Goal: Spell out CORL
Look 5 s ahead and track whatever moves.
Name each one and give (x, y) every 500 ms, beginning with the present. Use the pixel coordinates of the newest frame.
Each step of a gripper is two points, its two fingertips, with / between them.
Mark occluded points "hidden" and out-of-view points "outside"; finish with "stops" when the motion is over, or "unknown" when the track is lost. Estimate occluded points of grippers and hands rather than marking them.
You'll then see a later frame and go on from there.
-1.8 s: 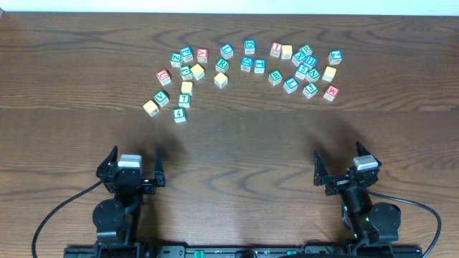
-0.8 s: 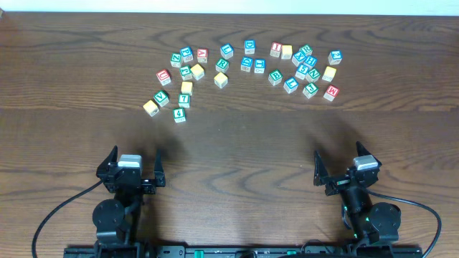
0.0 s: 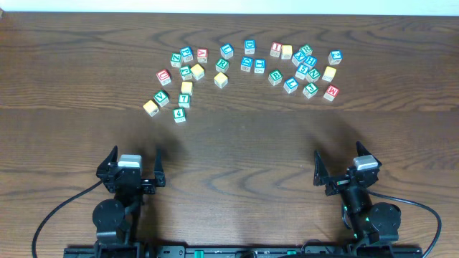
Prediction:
robot's left gripper: (118, 148)/(156, 150) (118, 148)/(156, 150) (118, 148)/(156, 150) (121, 149)/(159, 150) (124, 126)/(162, 129) (115, 91)/(156, 90) stops
robot's right gripper: (317, 152)/(354, 143) (317, 152)/(354, 143) (317, 152)/(354, 143) (317, 152)/(354, 143) (317, 152)/(354, 143) (323, 148)/(362, 143) (331, 141)/(373, 136) (343, 111)/(390, 105) (343, 68)/(389, 62) (340, 44)/(378, 40) (332, 47)/(362, 46)

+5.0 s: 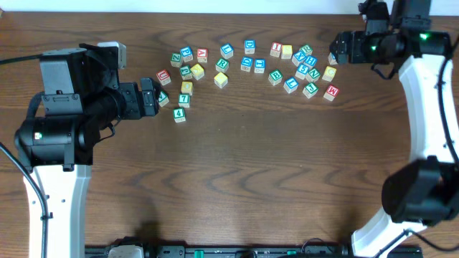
yellow letter block C: (329, 74) (329, 74) (329, 74) (329, 74) (329, 74) (329, 74) (329, 73) (331, 72) (310, 80) (275, 94) (240, 109)
robot's right gripper: (332, 47)/(362, 46) (336, 52)/(353, 57) (325, 58)/(336, 61) (324, 64)/(339, 67) (326, 73)/(340, 76) (327, 69)/(341, 74) (329, 71)/(336, 74) (329, 72)/(336, 75) (330, 45)/(337, 47) (255, 72)/(262, 72) (224, 108)/(231, 108)

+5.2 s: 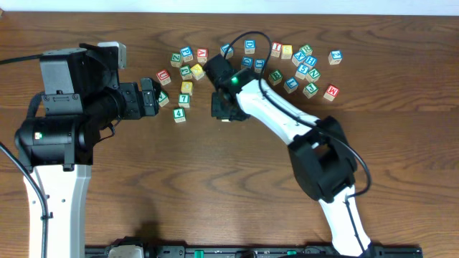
robot's left gripper: (116, 88)/(156, 87) (116, 88)/(157, 87) (116, 88)/(156, 87) (116, 88)/(156, 87) (116, 88)/(156, 87) (116, 88)/(157, 87) (116, 88)/(157, 87) (116, 88)/(156, 87) (117, 87)/(157, 86) (134, 71)/(171, 70) (166, 80)/(193, 79)
robot's right gripper: (223, 114)/(230, 115) (224, 112)/(233, 113) (221, 113)/(231, 113) (221, 113)/(230, 113) (219, 115)/(229, 114) (219, 111)/(231, 110) (232, 81)/(247, 81) (293, 65)/(309, 68) (311, 63)/(332, 67) stops

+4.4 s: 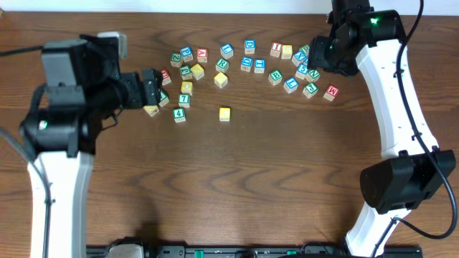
robot's left gripper: (121, 76)/(160, 75) (163, 79)/(194, 78) (178, 83)/(202, 82) (180, 84)/(204, 82) (177, 81)/(201, 79) (181, 85)/(197, 84) (184, 87)/(193, 86) (184, 81)/(192, 80) (212, 92)/(221, 91) (239, 109)/(248, 109) (235, 114)/(244, 114)
robot's right gripper: (311, 63)/(333, 67) (311, 65)/(334, 69) (310, 66)/(334, 70) (310, 67)/(335, 71) (311, 68)/(335, 72) (311, 68)/(336, 72) (312, 68)/(339, 72) (312, 69)/(340, 73) (313, 68)/(341, 72) (319, 66)/(348, 71) (319, 66)/(349, 70)

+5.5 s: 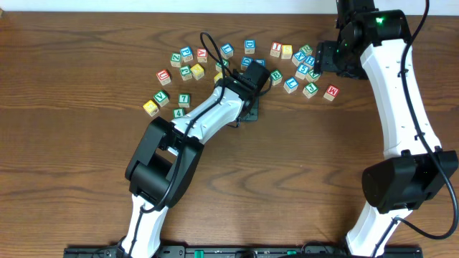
robot's left gripper: (234, 110)/(243, 111) (232, 112)/(241, 112) (229, 112)/(244, 111) (229, 106)/(245, 106) (211, 82)/(229, 82) (178, 86)/(197, 84) (164, 90)/(182, 89) (144, 90)/(163, 89) (140, 90)/(159, 89) stops
robot's right gripper: (319, 68)/(349, 72) (320, 69)/(349, 73) (320, 69)/(349, 73) (320, 69)/(349, 73) (319, 69)/(349, 73) (319, 68)/(349, 72) (314, 66)/(345, 70) (310, 63)/(340, 67) (310, 57)/(338, 61) (309, 51)/(336, 55) (304, 54)/(330, 57)

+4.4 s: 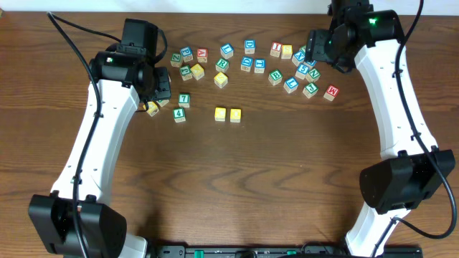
robot's left gripper: (140, 91)/(159, 89) (140, 92)/(159, 90) (147, 76)/(168, 73) (190, 61)/(211, 63) (212, 58)/(230, 65) (214, 56)/(232, 63) (215, 55)/(232, 62) (215, 62)/(232, 69) (218, 63)/(229, 68) (219, 63)/(229, 67) (217, 59)/(230, 63)
robot's right gripper: (309, 52)/(337, 56) (305, 54)/(332, 57) (289, 50)/(316, 52) (294, 58)/(323, 60) (303, 63)/(333, 65) stops

